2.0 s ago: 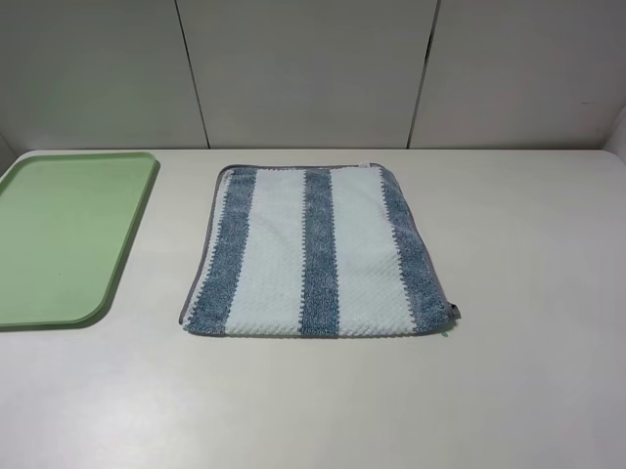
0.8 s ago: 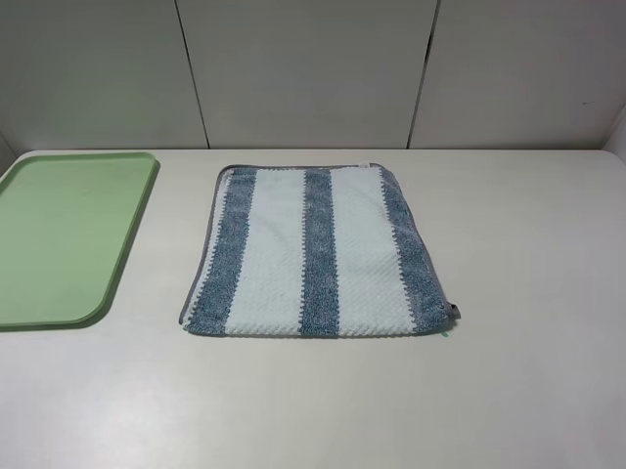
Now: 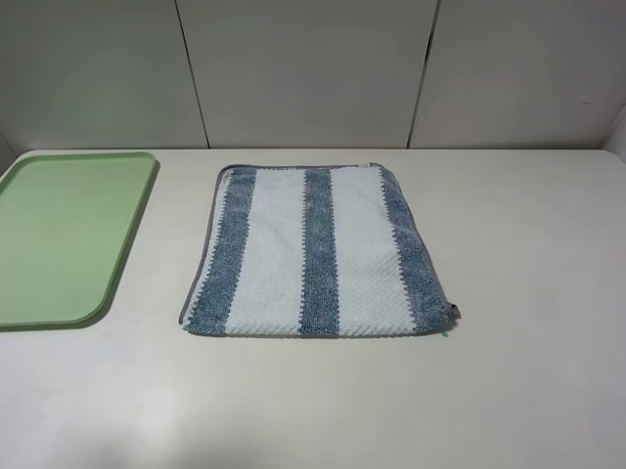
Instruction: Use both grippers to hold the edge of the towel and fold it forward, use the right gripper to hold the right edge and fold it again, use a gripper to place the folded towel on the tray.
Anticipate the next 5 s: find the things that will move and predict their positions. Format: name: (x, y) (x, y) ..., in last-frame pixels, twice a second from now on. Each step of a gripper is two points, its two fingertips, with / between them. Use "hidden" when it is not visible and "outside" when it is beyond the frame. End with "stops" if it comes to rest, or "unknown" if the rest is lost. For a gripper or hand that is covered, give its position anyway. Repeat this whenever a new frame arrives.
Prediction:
left gripper: outside (53, 115)/(63, 97) (131, 161)/(144, 149) (193, 208)/(207, 199) (215, 270)/(231, 263) (206, 305)/(222, 297) (198, 334)/(214, 316) (190, 345)/(211, 285) (182, 356)/(208, 254) (186, 350)/(210, 236) (196, 352)/(216, 240)
right gripper: outside outside (542, 153)/(534, 139) (462, 220)/(451, 208) (436, 241)/(424, 232) (437, 275)/(426, 265) (435, 303)/(424, 287) (425, 315)/(415, 274) (416, 327)/(406, 261) (414, 341)/(401, 254) (415, 350)/(401, 260)

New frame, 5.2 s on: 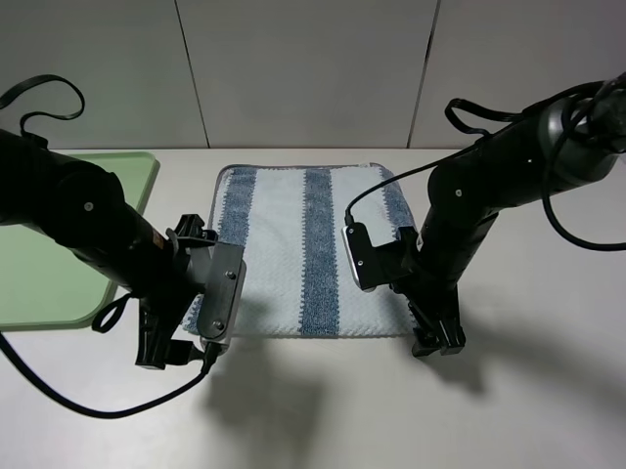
blue and white striped towel: (316, 253) (316, 253) (316, 253) (316, 253) (316, 254) (315, 259) (315, 259) (316, 260) (314, 259) (311, 259) (308, 268)
left gripper: (200, 354)/(218, 242) (205, 343)/(221, 233) (215, 352)/(228, 246) (218, 352)/(232, 255) (219, 342)/(231, 278) (221, 317)/(224, 306) (220, 315)/(223, 304) (219, 314)/(222, 303) (208, 304)/(211, 293) (194, 294)/(197, 284) (184, 301)/(187, 291)
right gripper: (415, 353)/(401, 262) (415, 353)/(401, 262) (413, 354)/(400, 262) (411, 355)/(399, 263) (408, 351)/(397, 271) (398, 328)/(394, 298) (398, 321)/(395, 301) (397, 315)/(395, 303) (403, 307)/(401, 295) (408, 302)/(406, 290) (413, 299)/(411, 288)

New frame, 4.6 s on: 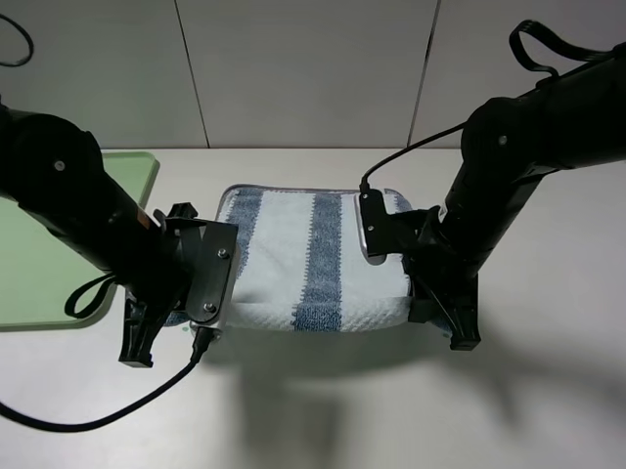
blue and white striped towel: (311, 264) (306, 269) (301, 281) (298, 288) (298, 275) (305, 268) (308, 264) (310, 257) (311, 244) (309, 227) (311, 226)
left gripper: (193, 296)/(196, 285) (180, 304)/(183, 293) (174, 319)/(177, 308) (176, 322)/(179, 311) (181, 289)/(184, 278) (193, 257)/(196, 247) (203, 244)/(206, 234) (207, 222)/(209, 212) (207, 216)/(208, 206) (202, 199)/(204, 189) (207, 196)/(209, 187)
right gripper: (412, 307)/(410, 295) (414, 296)/(412, 285) (416, 311)/(414, 300) (421, 323)/(419, 311) (413, 271)/(412, 260) (411, 244)/(410, 234) (407, 225)/(406, 215) (412, 227)/(411, 217) (411, 202)/(410, 193) (407, 176)/(406, 166) (399, 171)/(399, 161)

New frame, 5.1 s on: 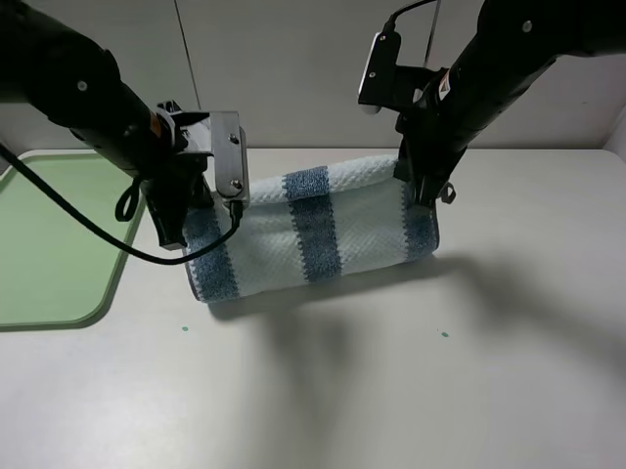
blue and white striped towel: (312, 228) (314, 222) (322, 256) stops
left gripper: (209, 199)/(211, 190) (215, 194)/(216, 183) (224, 206)/(220, 162) (231, 198)/(227, 165) (239, 191)/(234, 167) (245, 185)/(239, 167) (255, 182)/(245, 164) (261, 179)/(249, 162) (236, 179)/(230, 163) (184, 181)/(189, 168) (111, 188)/(123, 174)
right gripper: (397, 172)/(397, 162) (394, 165)/(395, 155) (386, 190)/(389, 163) (382, 182)/(380, 162) (378, 175)/(370, 160) (366, 168)/(355, 156) (361, 165)/(350, 152) (358, 164)/(347, 150) (361, 166)/(350, 152) (367, 168)/(357, 156) (373, 186)/(375, 174)

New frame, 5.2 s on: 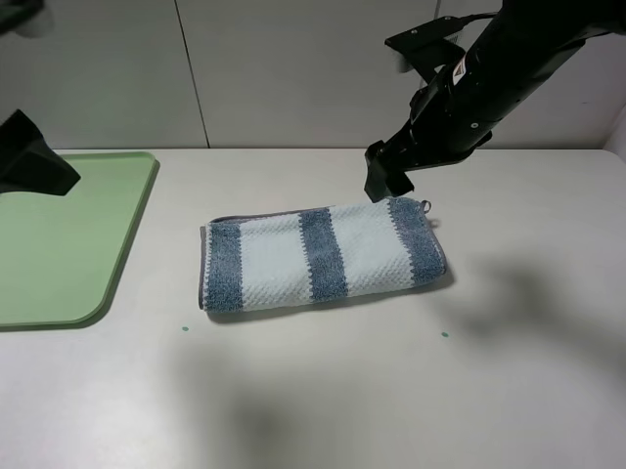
right gripper: (375, 201)/(390, 190) (357, 210)/(395, 201) (340, 218)/(400, 213) (345, 225)/(412, 219) (366, 230)/(429, 221) (378, 235)/(437, 224) (374, 232)/(430, 221) (364, 212)/(418, 203) (355, 188)/(405, 182) (352, 180)/(400, 174) (351, 176)/(398, 171)

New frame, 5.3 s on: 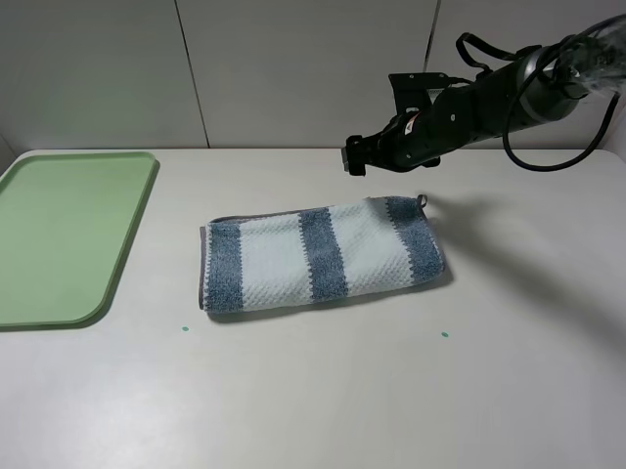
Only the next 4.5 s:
blue and white striped towel: (322, 256) (322, 256) (322, 256) (322, 256) (322, 256) (322, 256) (323, 255) (329, 254) (362, 258) (394, 256)
right gripper: (350, 174)/(396, 169) (356, 193)/(409, 189) (369, 215)/(430, 211) (379, 215)/(442, 212) (379, 240)/(440, 234) (381, 248)/(429, 242) (387, 243)/(405, 240) (394, 244)/(404, 240) (427, 236)/(437, 231) (458, 214)/(468, 208)

